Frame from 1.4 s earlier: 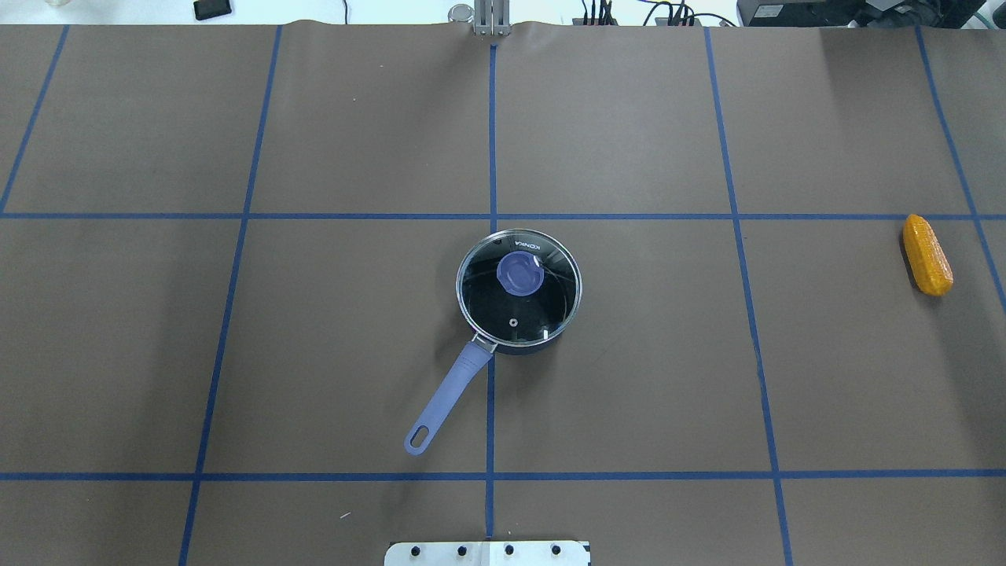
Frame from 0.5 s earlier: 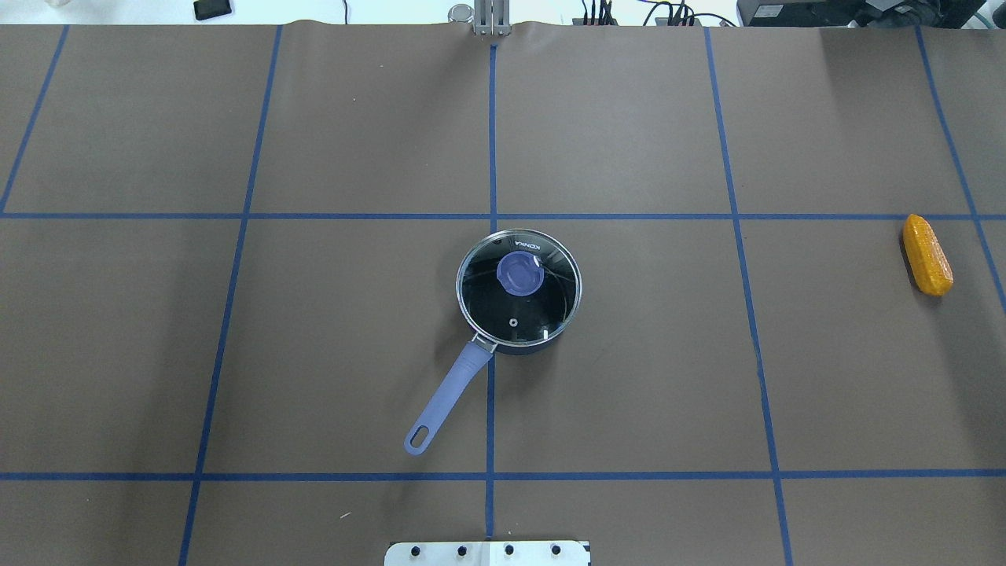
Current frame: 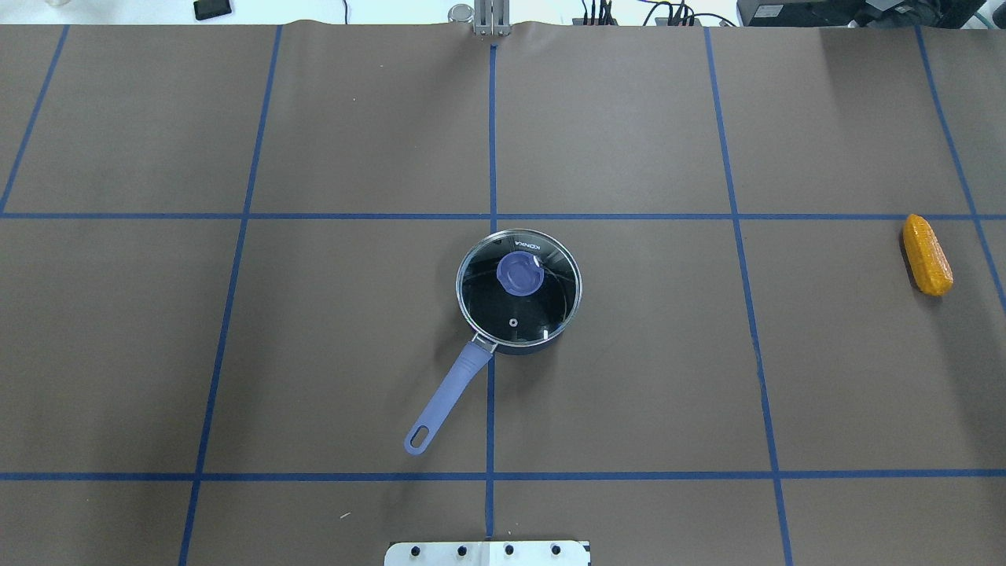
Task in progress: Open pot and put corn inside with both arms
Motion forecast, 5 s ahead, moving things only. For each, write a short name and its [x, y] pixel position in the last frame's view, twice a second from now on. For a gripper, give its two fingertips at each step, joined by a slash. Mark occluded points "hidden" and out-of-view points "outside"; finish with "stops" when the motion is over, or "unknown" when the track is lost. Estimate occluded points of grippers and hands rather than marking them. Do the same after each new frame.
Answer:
robot's left gripper: outside outside outside outside/[56, 179] [200, 220]/[274, 216] [360, 264]/[434, 254] [458, 257]/[526, 245] [480, 279]/[545, 268] [487, 283]/[552, 271] [487, 281]/[551, 269] [494, 285]/[558, 274]
robot's right gripper: outside outside outside outside [1003, 203]/outside [988, 214]/outside stops

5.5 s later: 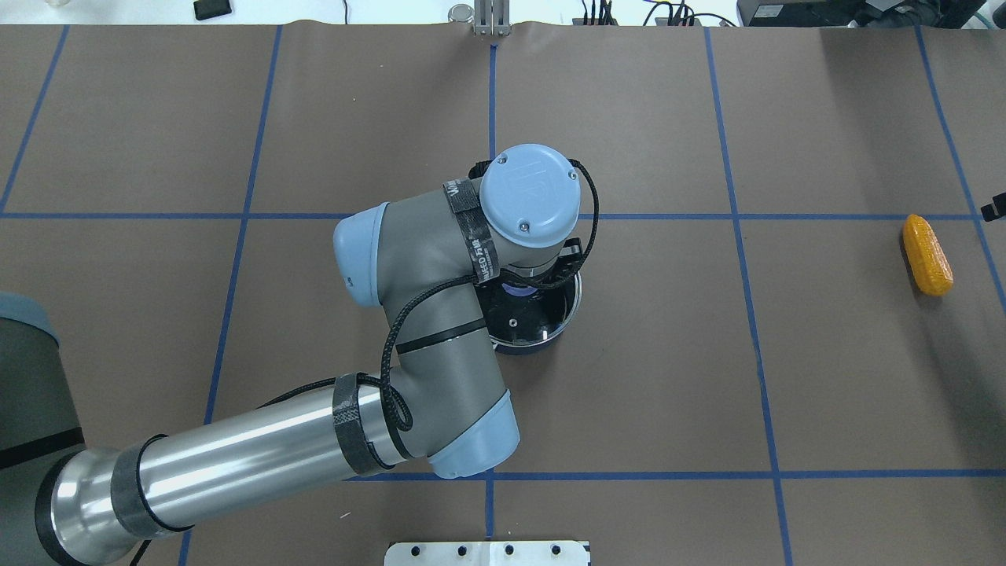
glass lid with blue knob: [519, 288] [523, 286] [522, 286] [426, 275] [263, 266] [152, 283] [115, 300] [120, 309] stops
robot's left gripper: [495, 285]/[555, 276] [507, 284]/[552, 277] [509, 281]/[556, 275] [405, 267]/[453, 270] [237, 253]/[282, 268] [123, 265]/[163, 285] [98, 290]/[130, 310] [105, 299]/[133, 319] [100, 292]/[138, 319] [32, 237]/[80, 259] outside

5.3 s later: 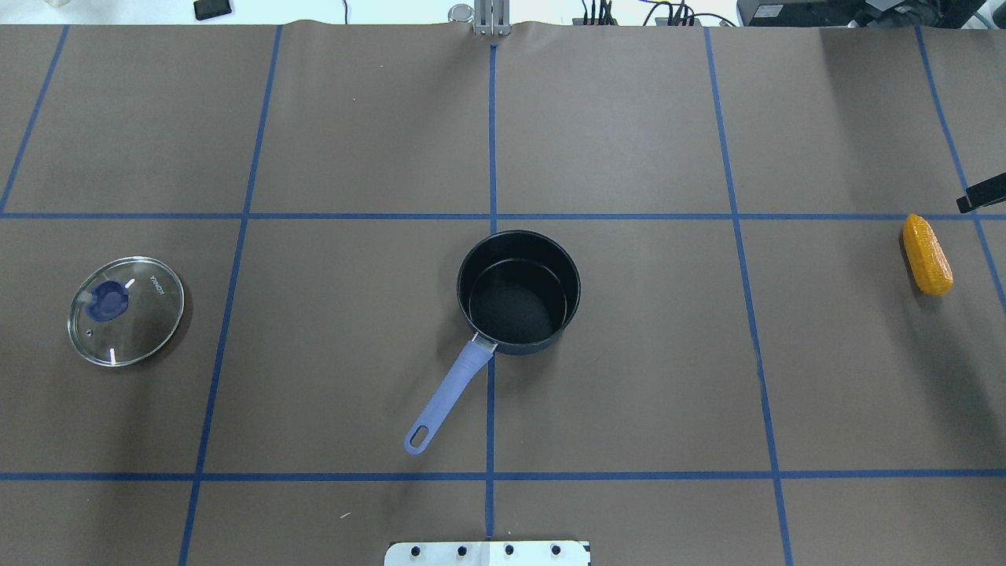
yellow corn cob: [927, 255] [927, 255] [930, 256] [928, 253] [908, 236] [844, 207] [676, 220] [587, 250] [536, 282] [508, 297] [501, 297]
robot's right gripper: [960, 209]/outside [914, 214]/[969, 208] [899, 243]/[952, 238] [905, 256]/[939, 252] [885, 241]/[909, 238] [828, 207]/[854, 205] [645, 215]/[673, 217] [525, 257]/[554, 262] [506, 278]/[536, 282] [501, 259]/[558, 267] [614, 202]/[675, 204]

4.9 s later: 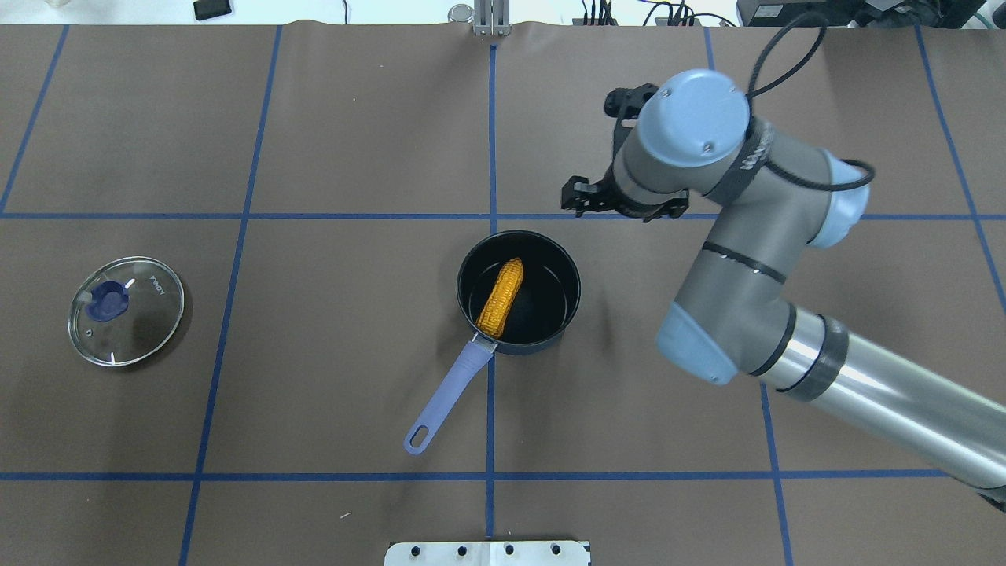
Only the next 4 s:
robot's right gripper: [583, 212]/[644, 216] [788, 161]/[847, 148] [980, 164]/outside outside outside stops

